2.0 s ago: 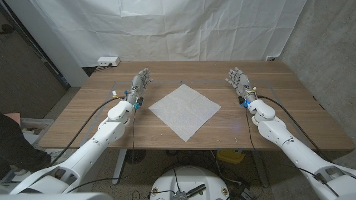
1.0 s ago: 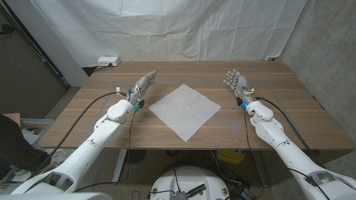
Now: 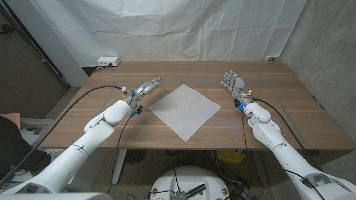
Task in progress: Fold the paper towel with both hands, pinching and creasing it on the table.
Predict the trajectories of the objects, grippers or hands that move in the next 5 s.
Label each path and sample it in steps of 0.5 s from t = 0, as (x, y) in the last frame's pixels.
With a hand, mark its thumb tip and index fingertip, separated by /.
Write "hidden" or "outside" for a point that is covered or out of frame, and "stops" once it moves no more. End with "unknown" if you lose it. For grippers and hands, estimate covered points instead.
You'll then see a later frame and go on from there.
left robot hand: (161, 82)/(163, 78) (162, 89)/(164, 84) (161, 97)/(164, 91) (162, 101)/(164, 96) (163, 104)/(165, 101) (164, 108)/(166, 106) (165, 108)/(168, 106) (166, 107)/(169, 106) stops
right robot hand: (232, 75)/(231, 71) (232, 75)/(231, 71) (231, 75)/(230, 71) (232, 75)/(230, 71) (232, 75)/(231, 71) (232, 75)/(231, 71) (231, 76)/(228, 73) (228, 81)/(225, 78) (225, 85)/(223, 84) (223, 88)/(223, 89) (221, 91)/(223, 95)

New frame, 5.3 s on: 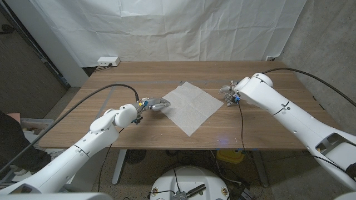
right robot hand: (220, 92)/(224, 98) (219, 93)/(224, 99) (217, 94)/(220, 99) (216, 94)/(219, 98) (217, 94)/(221, 99) (216, 92)/(221, 98) (213, 94)/(216, 98) (211, 96)/(212, 98) (209, 96)/(209, 97) (207, 93)/(207, 93) (201, 88)/(201, 89)

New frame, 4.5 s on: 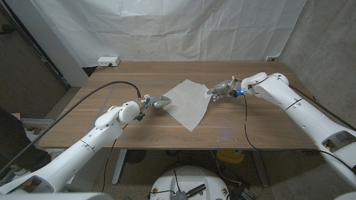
white paper towel: (188, 103) (186, 102) (184, 100) (182, 100) (180, 99) (179, 98) (179, 99) (179, 101) stops
right robot hand: (207, 93)/(207, 93) (201, 88)/(201, 89) (195, 84)/(195, 85) (189, 84)/(189, 85) (183, 83)/(183, 84) (177, 84)/(178, 85) (175, 85)/(175, 86) (174, 86)/(174, 87) (174, 89)/(174, 89) stops

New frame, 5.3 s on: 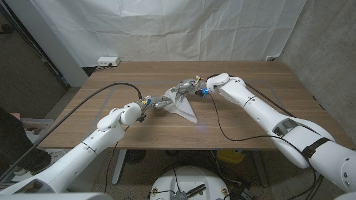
white paper towel: (178, 103) (178, 103) (177, 101) (175, 99) (172, 97) (169, 96) stops
left robot hand: (170, 102)/(172, 101) (169, 100)/(170, 98) (169, 95)/(169, 92) (169, 89)/(168, 85) (168, 84)/(167, 80) (167, 82)/(165, 79) (164, 83)/(162, 81) (161, 84)/(159, 82) (162, 84)/(160, 83) (165, 85)/(163, 84) (164, 90)/(162, 88)
right robot hand: (171, 90)/(173, 92) (170, 86)/(173, 89) (169, 82)/(171, 89) (168, 79)/(168, 89) (167, 77)/(166, 89) (167, 74)/(165, 87) (169, 73)/(165, 82) (172, 71)/(167, 77) (174, 69)/(169, 75) stops

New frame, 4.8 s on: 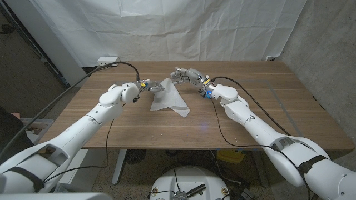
left robot hand: (165, 89)/(162, 88) (164, 91)/(162, 88) (165, 91)/(162, 88) (171, 84)/(169, 82) (171, 83)/(169, 81) (169, 82)/(165, 81) stops
right robot hand: (175, 68)/(170, 74) (176, 68)/(171, 74) (176, 68)/(172, 74) (176, 72)/(173, 77) (178, 83)/(175, 82) (176, 90)/(175, 90) (174, 94)/(173, 94) (175, 93)/(173, 93) (175, 92)/(173, 91) (176, 94)/(174, 93) (176, 98)/(175, 97)

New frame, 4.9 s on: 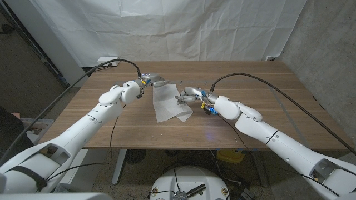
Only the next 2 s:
left robot hand: (169, 82)/(165, 81) (169, 82)/(165, 81) (169, 81)/(165, 80) (168, 79)/(165, 77) (167, 73)/(166, 70)
right robot hand: (176, 98)/(175, 97) (177, 97)/(175, 97) (179, 92)/(177, 92) (182, 82)/(180, 84) (189, 76)/(186, 76)

